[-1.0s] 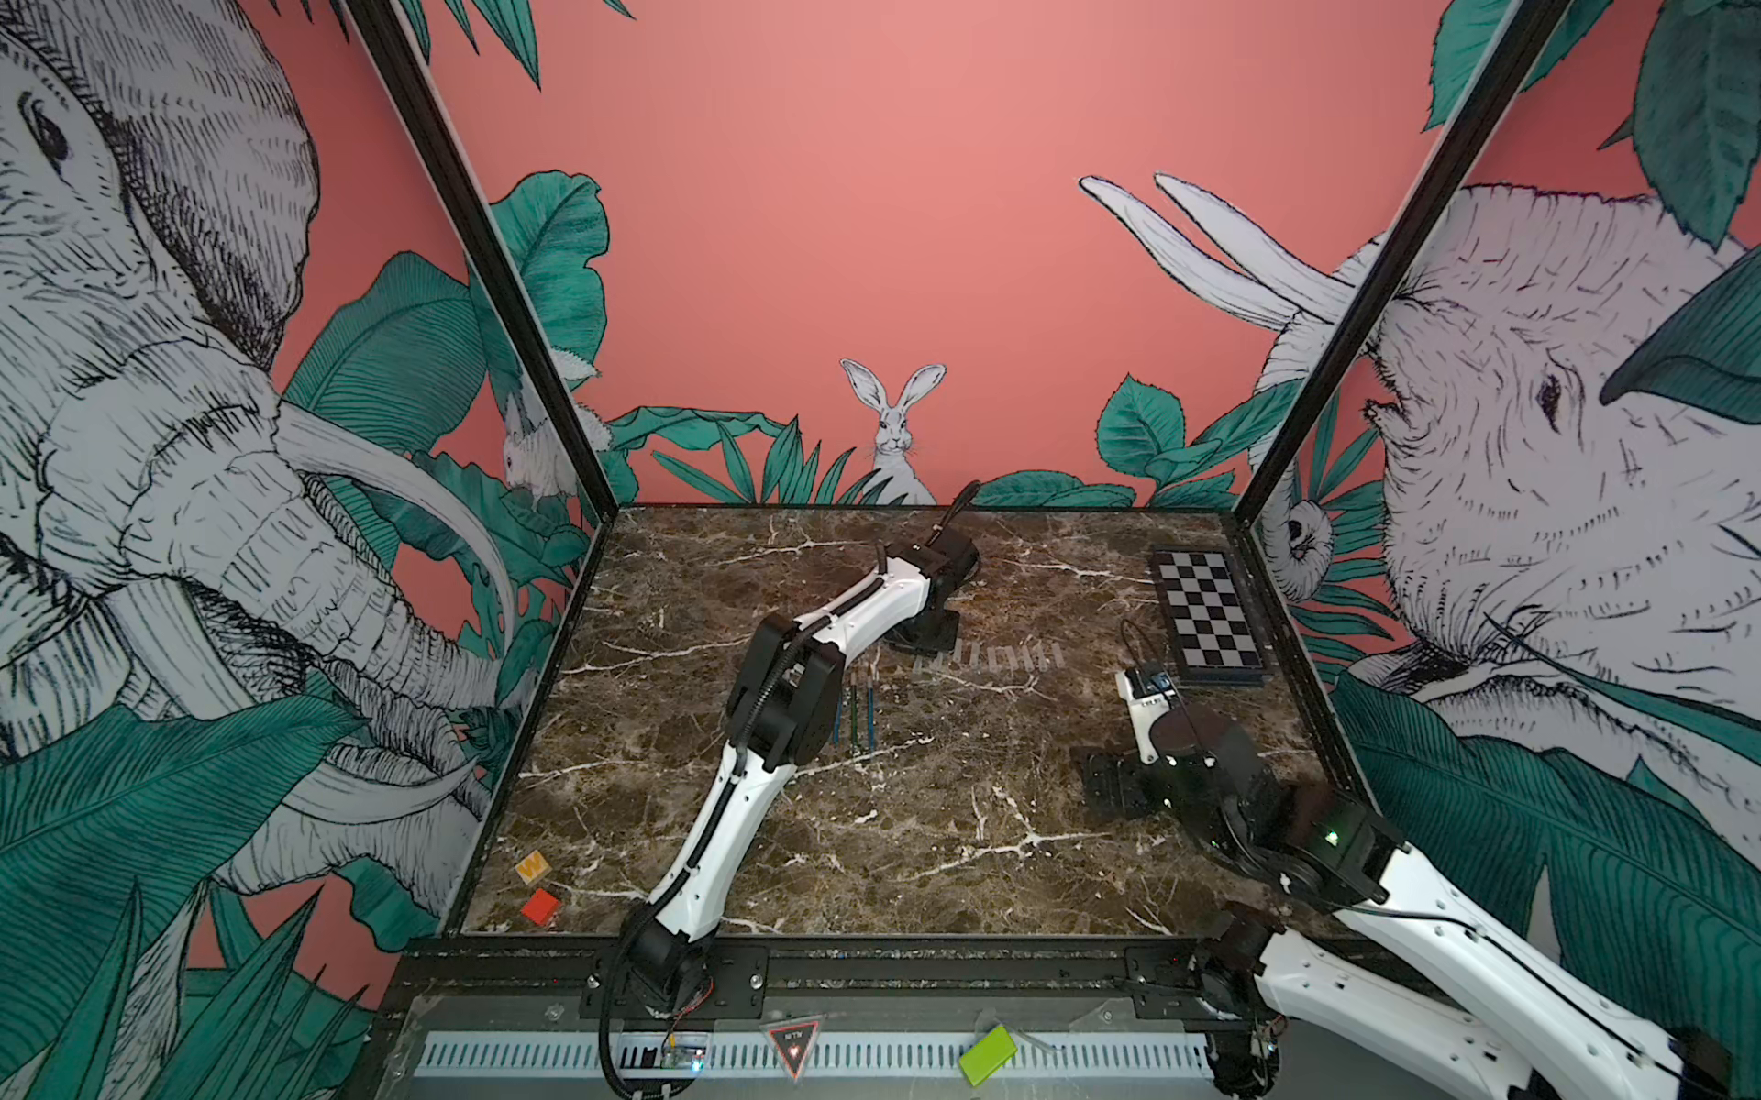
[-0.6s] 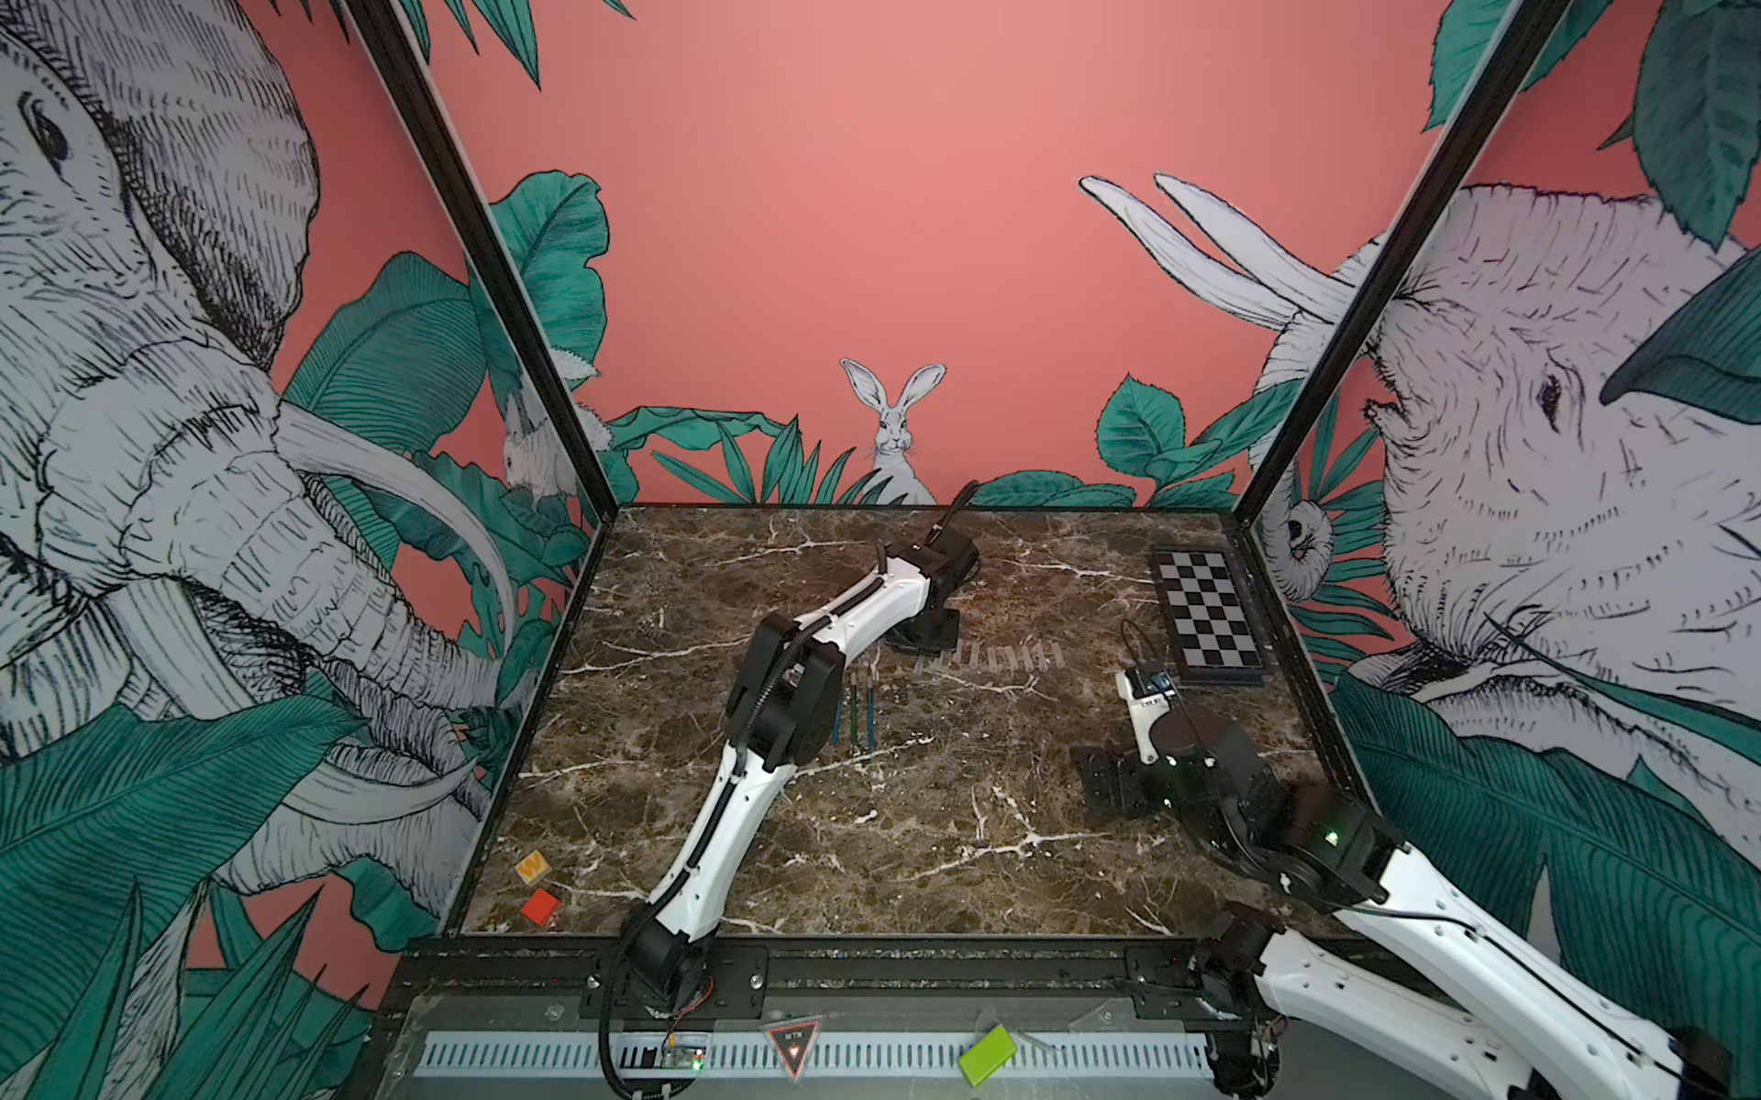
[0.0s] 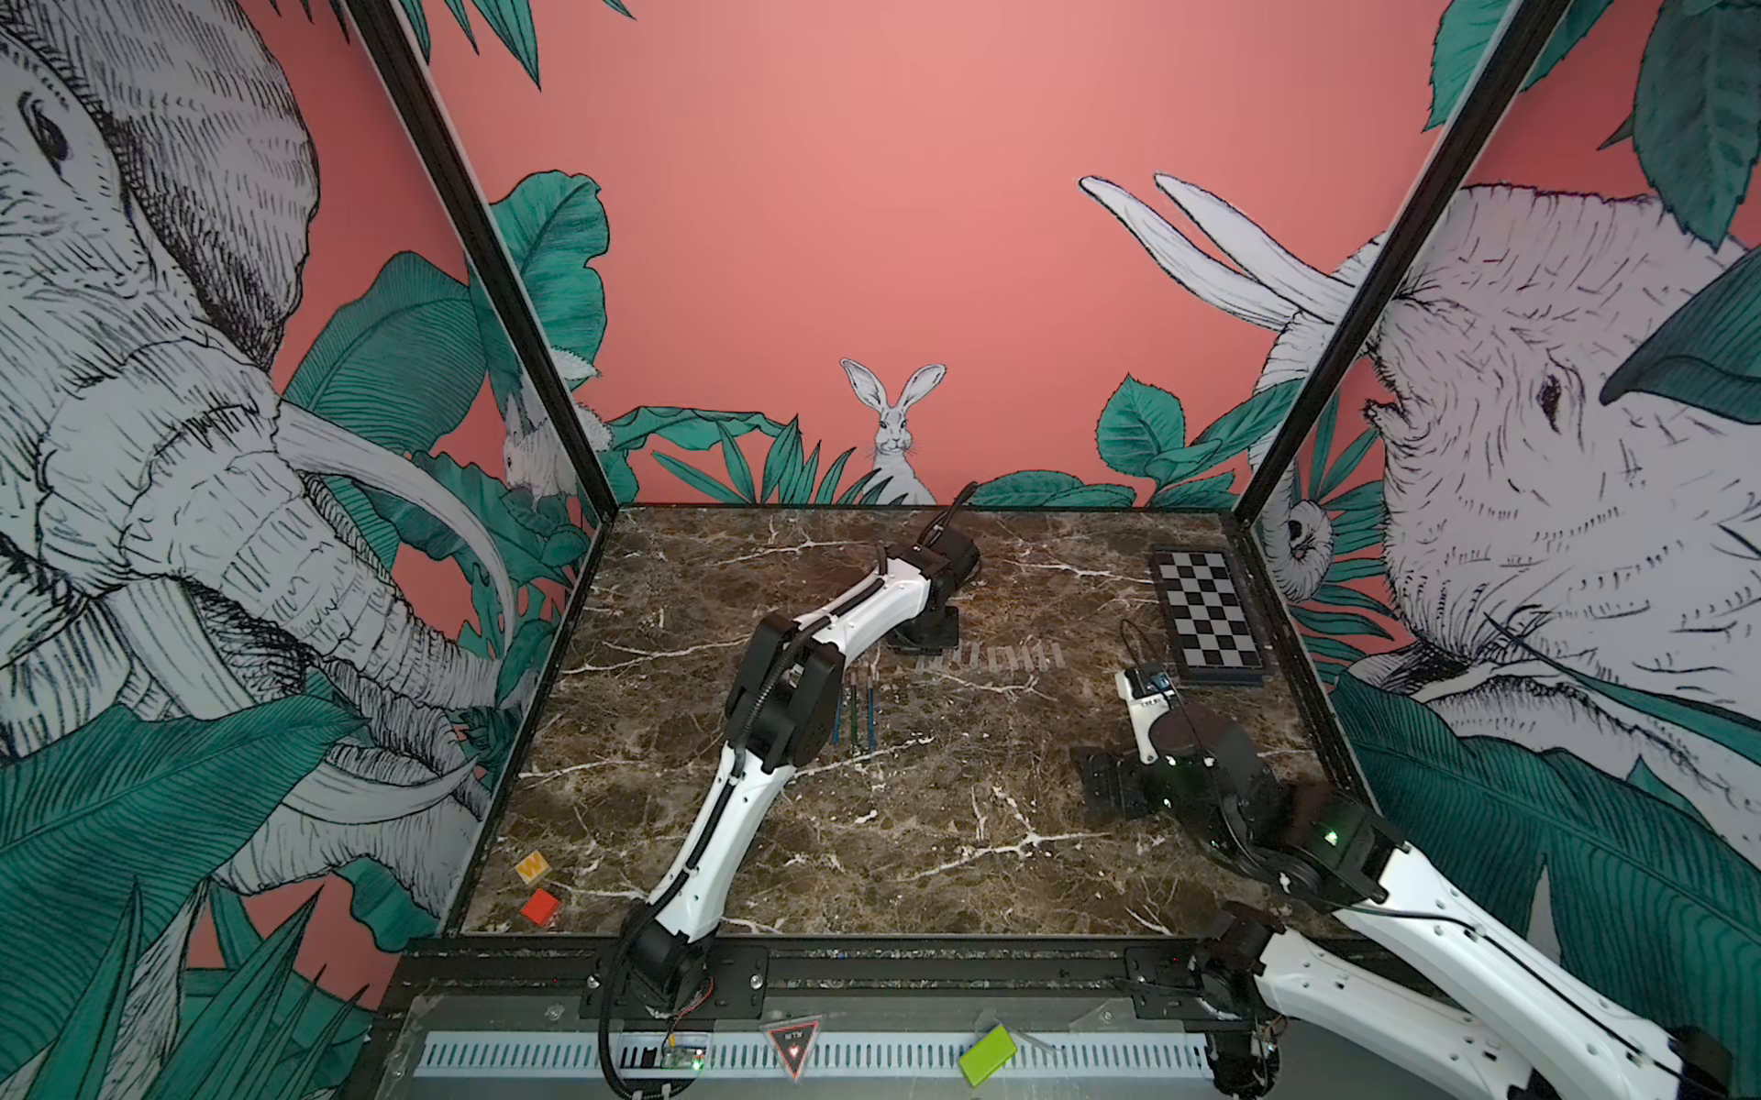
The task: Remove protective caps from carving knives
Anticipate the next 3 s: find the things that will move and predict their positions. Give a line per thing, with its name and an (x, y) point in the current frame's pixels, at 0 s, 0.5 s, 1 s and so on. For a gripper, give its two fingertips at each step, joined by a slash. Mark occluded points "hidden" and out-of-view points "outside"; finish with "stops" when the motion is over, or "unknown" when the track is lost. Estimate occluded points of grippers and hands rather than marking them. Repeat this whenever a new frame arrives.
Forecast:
robot's left gripper: (920, 651)/(929, 651) (904, 593)/(938, 594) (714, 609)/(792, 610) (607, 679)/(682, 662) (640, 671)/(708, 662) (664, 659)/(731, 656) (664, 658)/(731, 655)
robot's right gripper: (1072, 752)/(1144, 732) (1078, 745)/(1153, 724) (1144, 678)/(1224, 685) (1146, 675)/(1215, 681) (1153, 659)/(1223, 669) stops

